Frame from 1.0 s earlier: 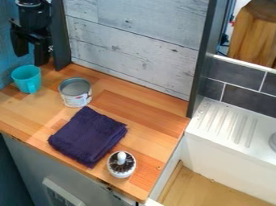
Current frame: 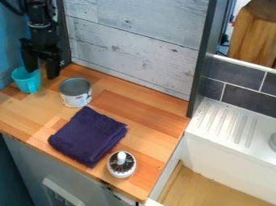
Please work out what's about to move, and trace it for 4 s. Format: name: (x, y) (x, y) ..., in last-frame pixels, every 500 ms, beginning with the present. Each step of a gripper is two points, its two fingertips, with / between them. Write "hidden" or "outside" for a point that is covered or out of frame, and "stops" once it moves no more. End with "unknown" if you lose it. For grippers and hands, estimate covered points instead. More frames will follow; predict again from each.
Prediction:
teal plastic cup: (27, 79) (27, 79) (31, 77) (27, 79) (17, 78) (9, 93) (15, 101) (25, 107) (34, 113)
black robot gripper: (31, 72)/(53, 78) (32, 75)/(50, 81) (36, 77)/(44, 80) (33, 78)/(39, 81) (22, 78)/(29, 82) (12, 94)/(20, 98) (19, 103)/(26, 107) (29, 109)/(37, 114) (40, 116)/(47, 120)

